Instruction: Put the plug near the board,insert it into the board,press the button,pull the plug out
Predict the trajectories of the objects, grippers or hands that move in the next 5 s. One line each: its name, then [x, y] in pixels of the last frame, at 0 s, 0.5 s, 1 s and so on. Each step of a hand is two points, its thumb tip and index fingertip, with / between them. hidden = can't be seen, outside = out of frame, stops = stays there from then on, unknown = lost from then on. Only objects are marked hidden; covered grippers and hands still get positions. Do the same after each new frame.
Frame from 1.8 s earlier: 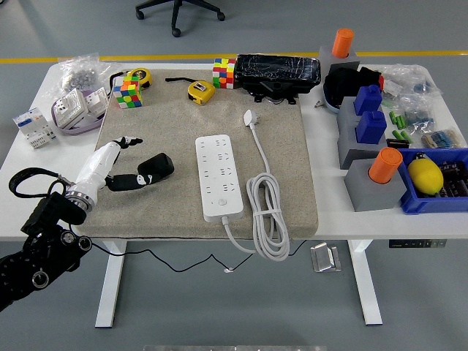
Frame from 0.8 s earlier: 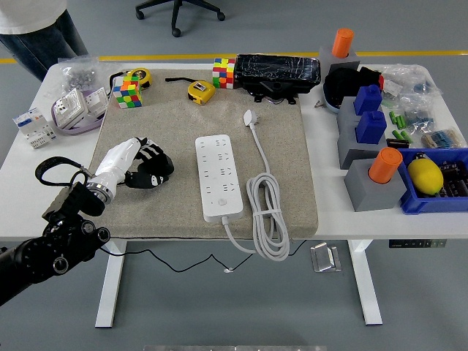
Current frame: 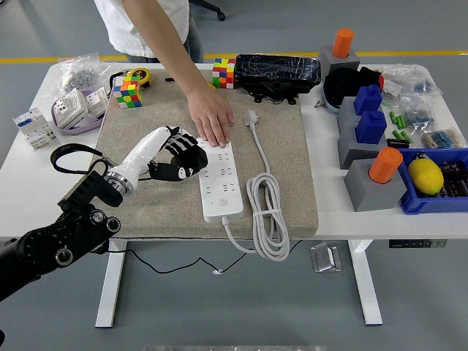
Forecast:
black power adapter plug: [189, 160] [194, 170] [193, 170] [191, 171] [191, 174] [191, 174] [191, 174] [191, 174] [194, 172] stops
left robot hand: [197, 170]/[197, 143] [200, 179]/[203, 152] [200, 180]/[202, 153] [199, 180]/[202, 155] [201, 181]/[202, 150] [203, 168]/[194, 129] [199, 171]/[183, 137] [203, 189]/[190, 164] [215, 186]/[201, 161] [236, 184]/[227, 160] [244, 181]/[236, 156]

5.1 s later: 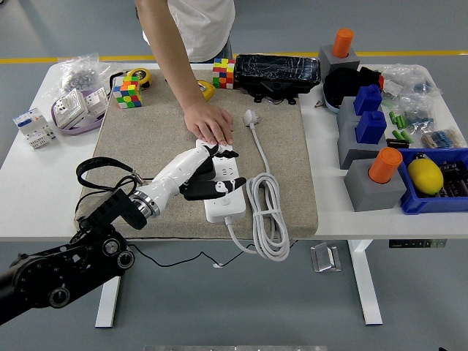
left robot hand: [246, 180]/[238, 155] [242, 209]/[238, 186] [219, 231]/[230, 194] [214, 237]/[226, 202] [233, 199]/[240, 163] [241, 185]/[233, 167] [229, 221]/[235, 193] [221, 230]/[232, 198] [216, 233]/[228, 202] [224, 203]/[232, 174] [224, 175]/[222, 145]
human hand on the left: [233, 129]/[232, 143] [233, 129]/[232, 143] [233, 129]/[232, 143] [233, 123]/[230, 142] [149, 31]/[140, 40] [167, 20]/[162, 24] outside outside outside outside outside
human hand on the right: outside outside outside outside [312, 9]/[317, 12] [260, 48]/[262, 59] [228, 106]/[235, 124] [222, 124]/[226, 140] stops

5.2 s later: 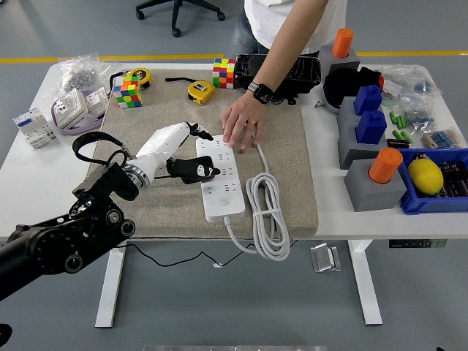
black power adapter plug: [197, 170] [197, 170] [197, 169] [178, 154] [159, 170] stops
left robot hand: [220, 171]/[213, 139] [211, 178]/[203, 147] [204, 180]/[201, 154] [187, 165]/[184, 139] [168, 181]/[162, 154] [161, 137]/[143, 107] [133, 109]/[113, 90] [107, 100]/[89, 85] [96, 96]/[78, 83] [92, 97]/[74, 83] [90, 97]/[73, 84]
human hand on the right: [222, 128]/[225, 141] [214, 113]/[216, 143] [212, 135]/[216, 150] [213, 135]/[216, 150] [156, 29]/[162, 34] [98, 41]/[104, 43] outside outside outside outside outside

